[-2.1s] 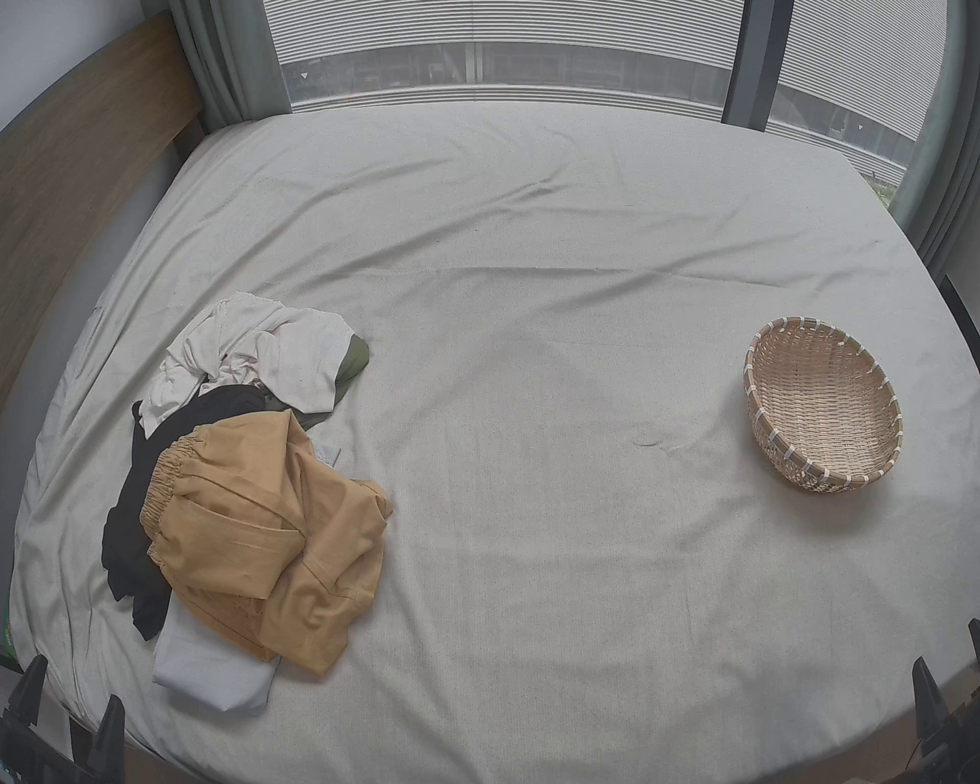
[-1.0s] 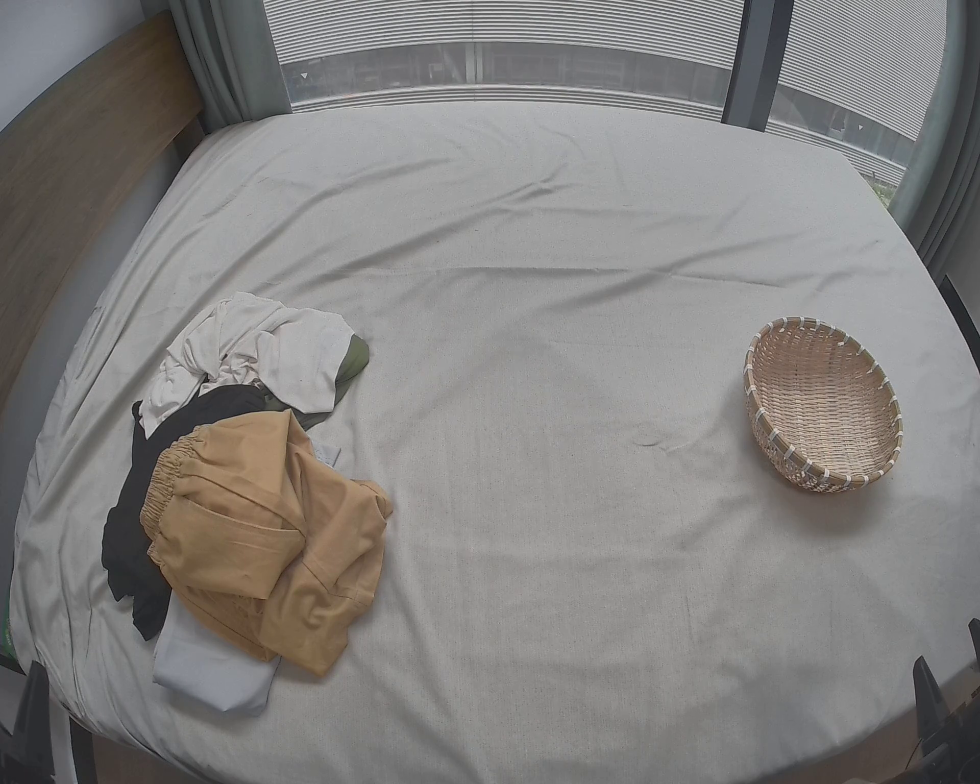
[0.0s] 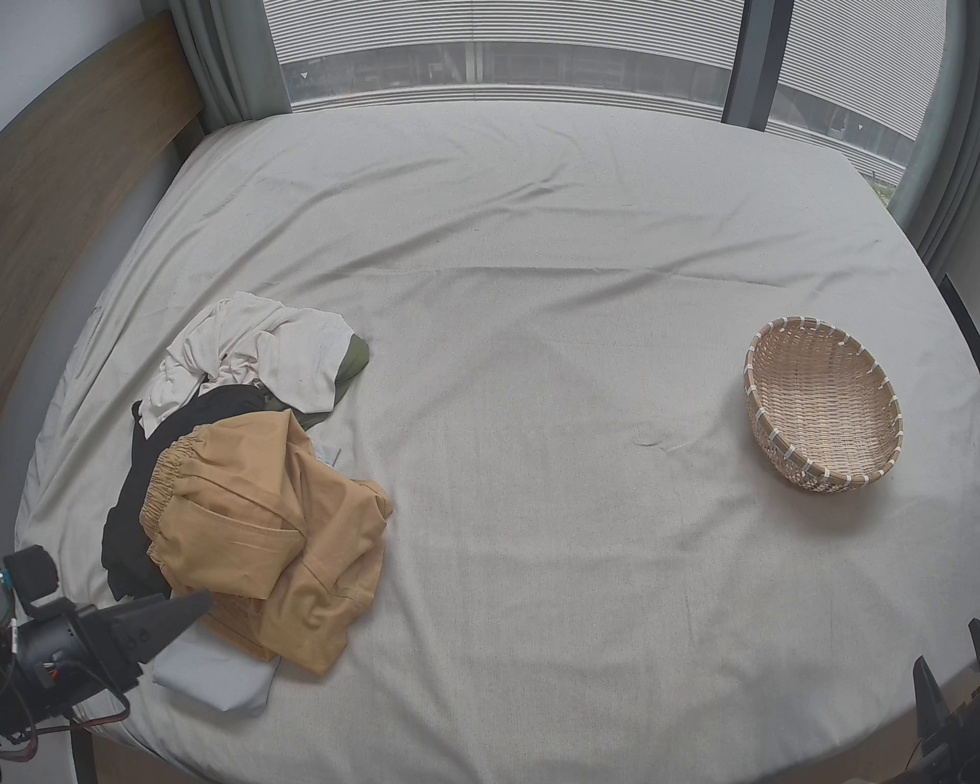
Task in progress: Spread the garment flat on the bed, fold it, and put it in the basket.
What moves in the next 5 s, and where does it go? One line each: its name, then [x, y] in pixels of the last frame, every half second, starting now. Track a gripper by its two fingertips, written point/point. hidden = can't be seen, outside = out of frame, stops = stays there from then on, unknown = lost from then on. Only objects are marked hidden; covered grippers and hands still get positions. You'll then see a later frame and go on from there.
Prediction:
tan drawstring shorts: [266, 536] [266, 536] [266, 536] [266, 536] [267, 535] [268, 531] [269, 517] [268, 523] [270, 521] [273, 515] [303, 509]
robot's left gripper: [168, 599]/[213, 596] [223, 625]/[279, 614] [258, 642]/[318, 629] [275, 667]/[335, 654] [291, 653]/[349, 637] [309, 627]/[339, 615] [323, 570]/[325, 569] [325, 592]/[333, 588] [283, 614]/[339, 591] [310, 569]/[322, 564] [376, 544]/[381, 542]

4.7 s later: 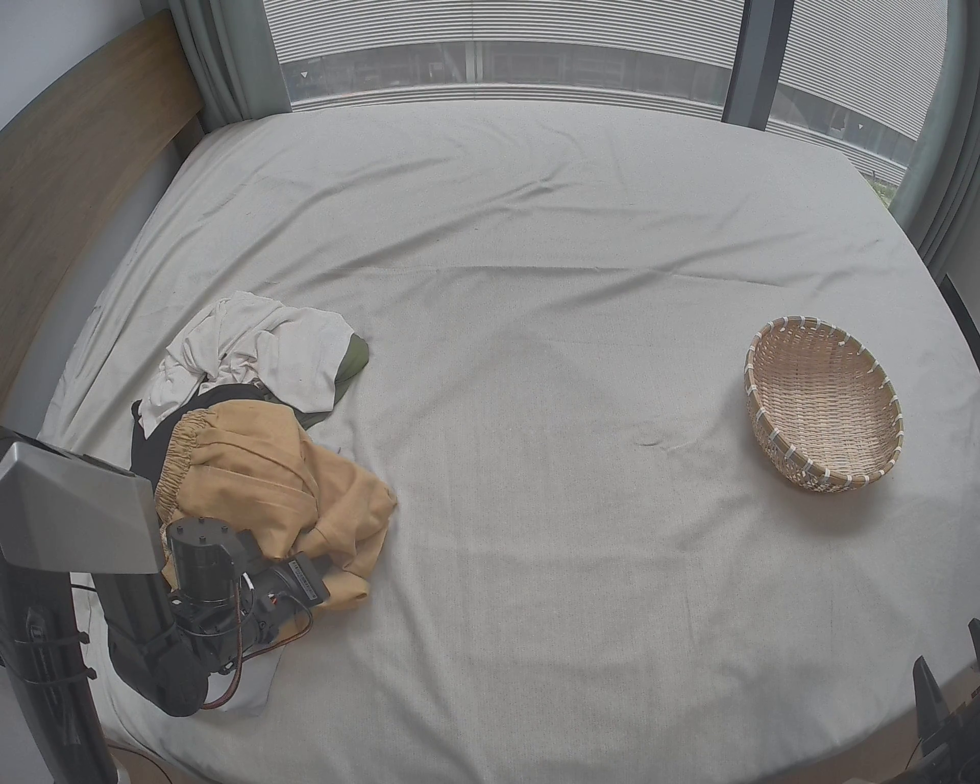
tan drawstring shorts: [274, 513] [323, 507] [412, 515] [477, 528] [505, 537] [509, 545] [511, 553] stops
robot's left gripper: [328, 559]/[333, 556] [419, 536]/[424, 533] [536, 529]/[542, 527] [618, 532]/[624, 530] [643, 543]/[650, 542] [635, 553]/[711, 545] [586, 619]/[668, 619] [444, 588]/[521, 588] [316, 581]/[378, 571] [341, 594]/[404, 584] [372, 591]/[434, 578]

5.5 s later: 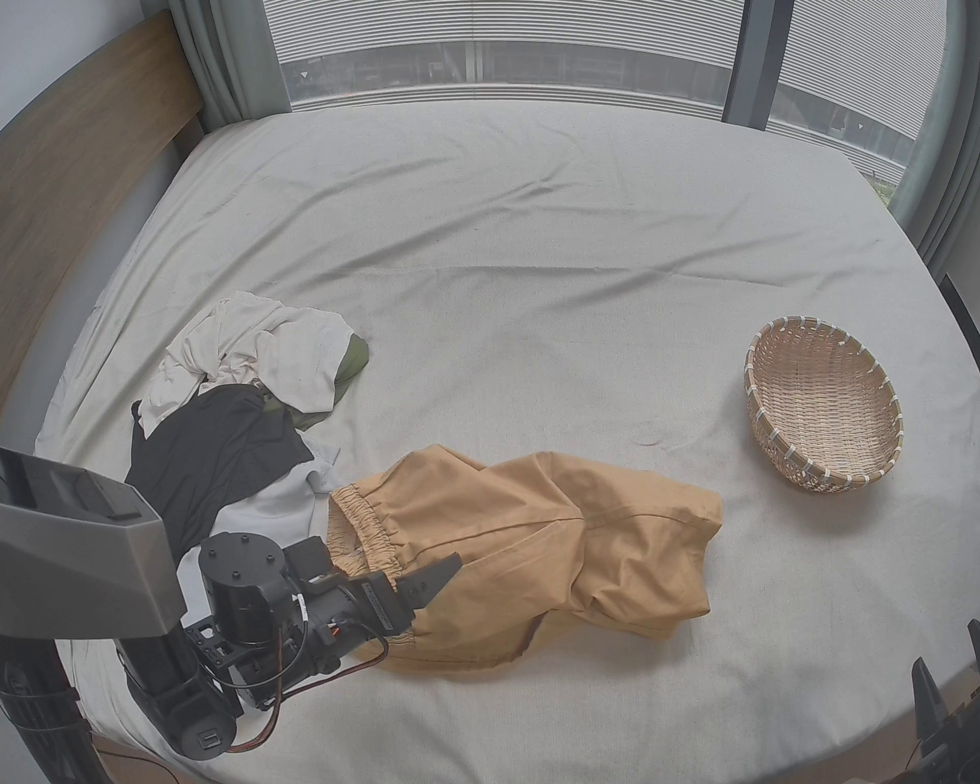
tan drawstring shorts: [513, 554] [514, 554] [514, 554] [512, 553] [505, 549] [499, 546] [495, 543] stops
robot's left gripper: [393, 569]/[457, 554] [404, 576]/[469, 560] [416, 575]/[480, 560] [412, 502]/[415, 500] [367, 431]/[371, 429] [355, 436]/[358, 434] [352, 429]/[355, 427] [355, 427]/[357, 425] [355, 427]/[357, 425] [347, 418]/[350, 416] [344, 418]/[347, 415]
robot's right gripper: [923, 655]/[974, 619] [923, 655]/[974, 619] [923, 655]/[974, 619] [924, 654]/[975, 618] [924, 653]/[975, 618] [925, 653]/[975, 618] outside [937, 466]/[937, 483] [783, 491]/[817, 515] [718, 500]/[761, 523] [694, 509]/[738, 530]

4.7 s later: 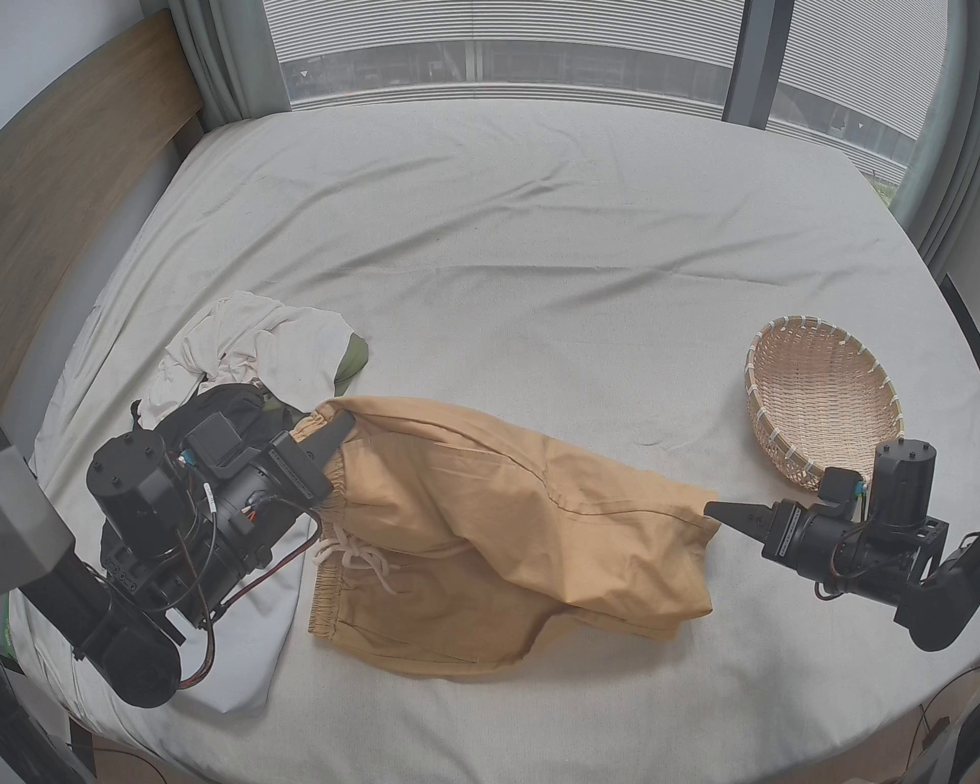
robot's left gripper: [347, 419]/[349, 417] [342, 415]/[345, 413] [329, 399]/[332, 397] [328, 399]/[331, 396] [329, 404]/[332, 401] stops
robot's right gripper: [708, 504]/[752, 527] [686, 502]/[728, 523] [661, 505]/[701, 526] [649, 525]/[685, 542] [663, 528]/[689, 544] [658, 515]/[686, 532] [642, 506]/[671, 524] [644, 508]/[661, 519] [672, 502]/[673, 503] [649, 503]/[673, 519] [638, 511]/[660, 523]

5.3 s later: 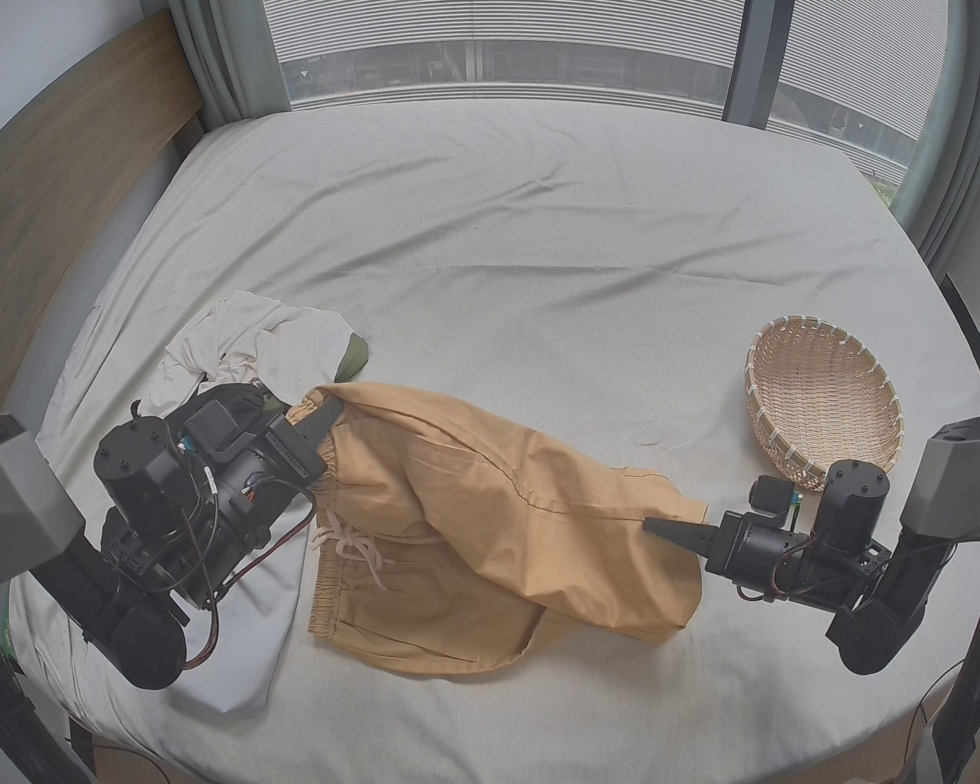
tan drawstring shorts: [484, 530] [504, 524] [522, 514] [527, 495] [518, 489] [511, 477] [516, 473] [514, 467] [499, 486] [490, 501] [490, 501]
robot's left gripper: [335, 404]/[338, 402] [342, 402]/[345, 400] [312, 450]/[315, 450] [278, 421]/[280, 421] [252, 393]/[254, 392] [265, 336]/[267, 334] [301, 333]/[304, 331] [316, 310]/[318, 307] [311, 342]/[352, 308] [282, 386]/[323, 350] [267, 451]/[312, 421]
robot's right gripper: [649, 517]/[650, 518] [703, 473]/[704, 474] [790, 441]/[789, 442] [837, 382]/[836, 384] [835, 373]/[834, 375] [791, 331]/[792, 333] [756, 314]/[757, 316] [733, 291]/[734, 293] [715, 284]/[740, 315] [734, 368]/[758, 394] [729, 454]/[755, 477]

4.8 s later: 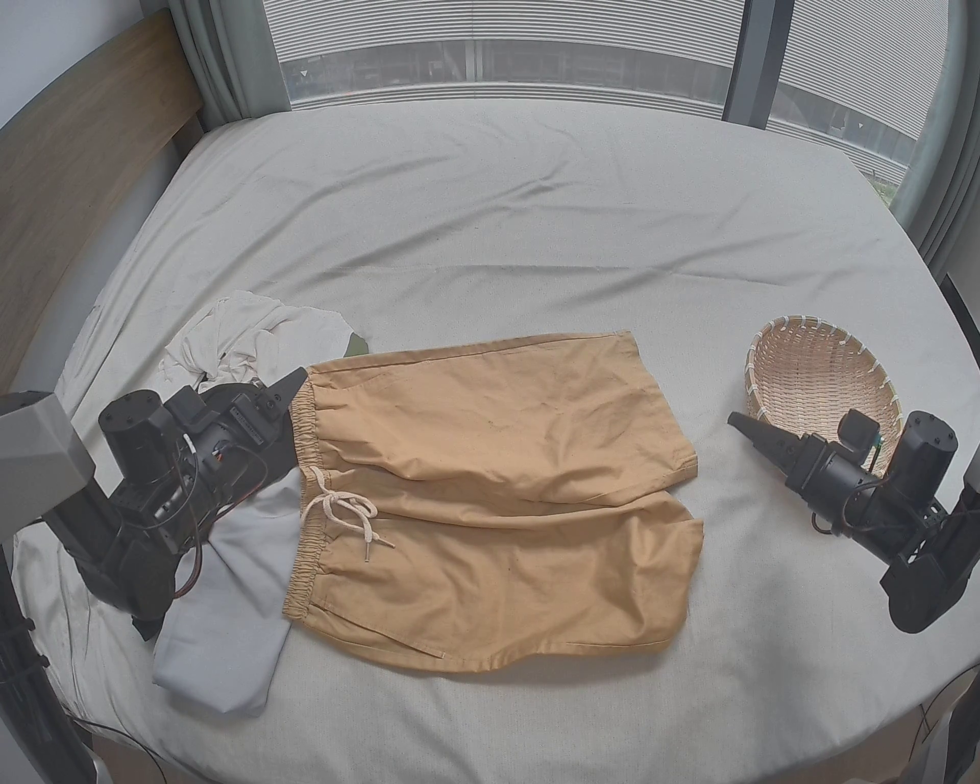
robot's left gripper: [260, 414]/[302, 378] [280, 479]/[328, 454] [295, 488]/[345, 466] [293, 488]/[342, 466] [292, 486]/[341, 464] [292, 488]/[342, 466] stops
robot's right gripper: [734, 420]/[759, 444] [709, 514]/[740, 535] [669, 574]/[707, 584] [632, 607]/[675, 610] [642, 623]/[684, 621] [635, 643]/[677, 637] [619, 661]/[664, 653] [693, 583]/[732, 593] [698, 541]/[736, 561] [659, 525]/[697, 548] [655, 498]/[691, 524]

